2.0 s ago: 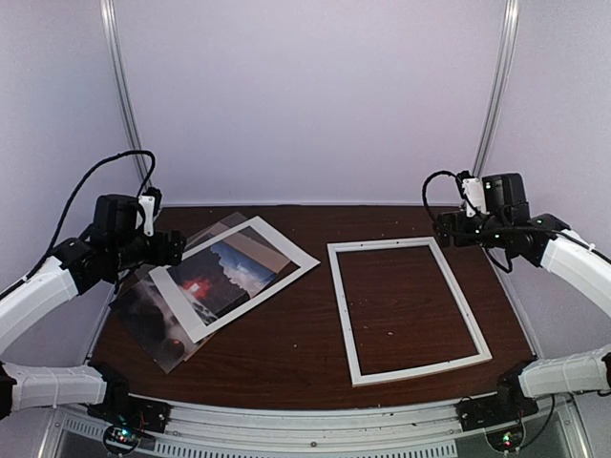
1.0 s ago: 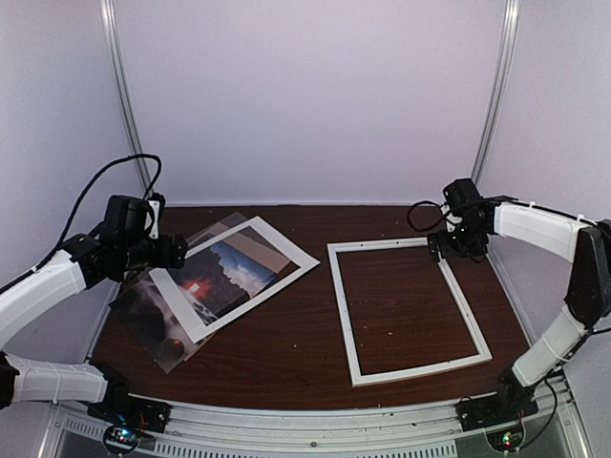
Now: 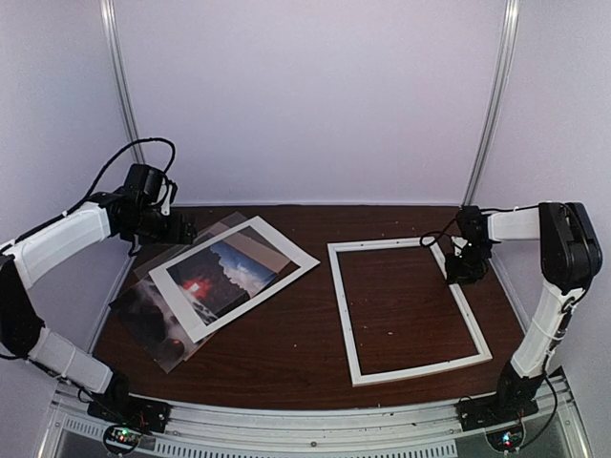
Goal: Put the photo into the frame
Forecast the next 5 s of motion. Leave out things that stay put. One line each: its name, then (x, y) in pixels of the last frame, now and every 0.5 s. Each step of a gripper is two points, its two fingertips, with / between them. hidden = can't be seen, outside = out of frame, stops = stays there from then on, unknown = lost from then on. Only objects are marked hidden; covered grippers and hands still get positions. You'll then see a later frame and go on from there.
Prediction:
clear plastic sheet: (216, 267) (216, 267) (217, 268) (219, 270) (226, 276) (234, 283) (237, 286) (237, 286) (235, 286) (232, 287) (229, 287)
white mat board: (230, 273) (230, 273) (232, 274) (233, 276) (240, 283) (247, 291) stops
sunset landscape photo: (191, 297) (191, 297) (191, 297) (191, 297) (200, 308) (212, 320) stops
brown backing board: (205, 284) (205, 284) (205, 284) (205, 284) (211, 294) (220, 306) stops
robot's left gripper: (162, 235)/(196, 234) (163, 236)/(191, 230) (169, 243)/(194, 239) (172, 247)/(194, 241) (168, 280)/(187, 272) (166, 302)/(185, 295) (167, 281)/(189, 272) (172, 283)/(193, 275) (178, 283)/(197, 275) (176, 281)/(194, 273) (175, 281)/(191, 273)
robot's right gripper: (448, 283)/(457, 284) (447, 282)/(457, 284) (440, 281)/(460, 285) (437, 285)/(464, 291) (422, 277)/(451, 280) (337, 282)/(364, 280) (275, 292)/(299, 294) (271, 288)/(295, 295) (269, 284)/(292, 294) (267, 282)/(287, 293) (266, 282)/(284, 292)

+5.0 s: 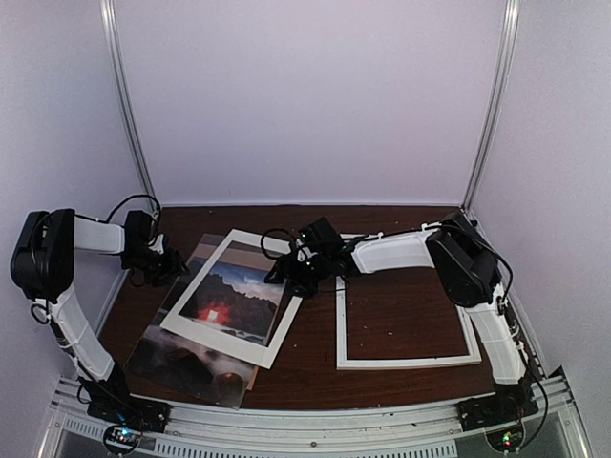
clear plastic sheet: (229, 287) (228, 286) (226, 285) (226, 284) (225, 283) (223, 282) (224, 281) (223, 274) (219, 261) (223, 251) (253, 234)
robot's left gripper: (175, 281)/(190, 273) (178, 273)/(191, 265) (181, 269)/(191, 261) (182, 268)/(187, 264) (188, 270)/(189, 269) (184, 271)/(191, 267) (184, 267)/(187, 265) (184, 255)/(185, 255) (181, 224)/(181, 224) (193, 199)/(193, 199) (238, 179)/(238, 179)
robot's right gripper: (266, 282)/(284, 292) (266, 282)/(284, 292) (266, 282)/(284, 292) (266, 284)/(284, 293) (266, 286)/(284, 294) (267, 287)/(284, 294) (267, 287)/(284, 294) (267, 286)/(286, 293) (289, 261)/(310, 268) (409, 245)/(434, 252) (453, 272)/(477, 279)

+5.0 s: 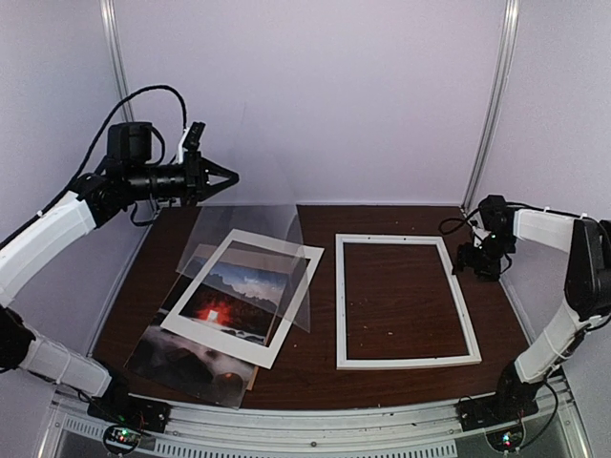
clear plastic sheet: (253, 234) (299, 238) (312, 276) (314, 299) (314, 304) (316, 307) (316, 306) (313, 304) (301, 283) (288, 266) (283, 251)
robot's left gripper: (238, 179)/(238, 179) (275, 192)/(275, 192) (286, 236)/(286, 236) (269, 280)/(269, 280) (262, 297)/(267, 293) (265, 299)/(268, 296) (269, 299)/(272, 297) (271, 297)/(271, 297) (269, 258)/(269, 258) (264, 228)/(264, 228) (258, 213)/(258, 213)
robot's right gripper: (453, 272)/(477, 279) (436, 261)/(457, 273) (405, 254)/(425, 266) (372, 284)/(393, 293) (353, 291)/(374, 299) (351, 291)/(372, 299) (350, 292)/(371, 299) (352, 292)/(374, 299) (427, 259)/(451, 266) (446, 282)/(464, 286) (449, 292)/(461, 294)

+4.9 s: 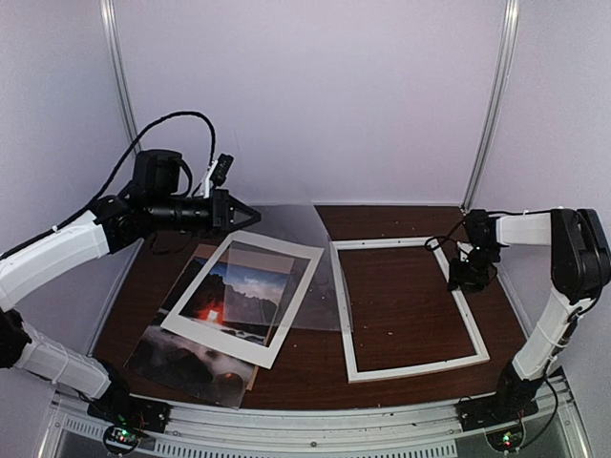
white picture frame: (401, 304) (395, 305) (387, 305) (379, 305) stops
clear plastic sheet: (284, 254) (283, 243) (313, 248) (344, 253) (375, 258) (376, 279) (375, 302) stops
robot's left gripper: (260, 217)/(260, 217) (256, 207)/(256, 207) (268, 210)/(268, 210) (295, 219)/(295, 219) (359, 219)/(359, 219) (347, 284)/(347, 284) (339, 290)/(339, 290) (339, 290)/(339, 290) (336, 293)/(342, 290) (330, 292)/(339, 287) (332, 292)/(334, 291)
robot's right gripper: (449, 289)/(464, 291) (447, 294)/(456, 296) (428, 301)/(437, 302) (433, 282)/(453, 287) (468, 264)/(489, 272) (465, 263)/(487, 272) (459, 265)/(480, 275) (432, 283)/(453, 290) (424, 293)/(441, 298) stops

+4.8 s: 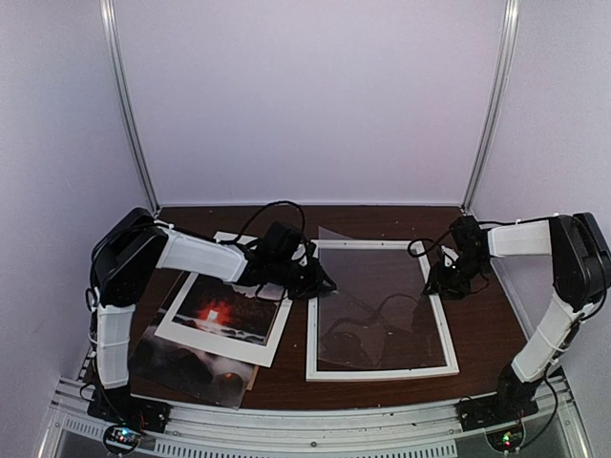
clear plastic sheet: (373, 304) (373, 304) (372, 304) (377, 295) (383, 280) (400, 260) (401, 279) (394, 300) (388, 304) (383, 305) (379, 305)
robot's left gripper: (331, 290)/(335, 288) (334, 292)/(334, 292) (334, 289)/(334, 289) (338, 280)/(338, 280) (352, 248)/(352, 248) (377, 215)/(377, 215) (381, 240)/(381, 240) (354, 291)/(354, 291) (345, 289)/(345, 289) (340, 290)/(340, 290) (338, 291)/(338, 291)
robot's right gripper: (424, 293)/(439, 297) (422, 293)/(437, 297) (421, 297)/(435, 301) (420, 285)/(440, 290) (436, 270)/(457, 276) (454, 254)/(476, 262) (467, 245)/(490, 254) (462, 252)/(484, 262) (442, 269)/(464, 278) (430, 277)/(460, 286) (430, 278)/(459, 287)

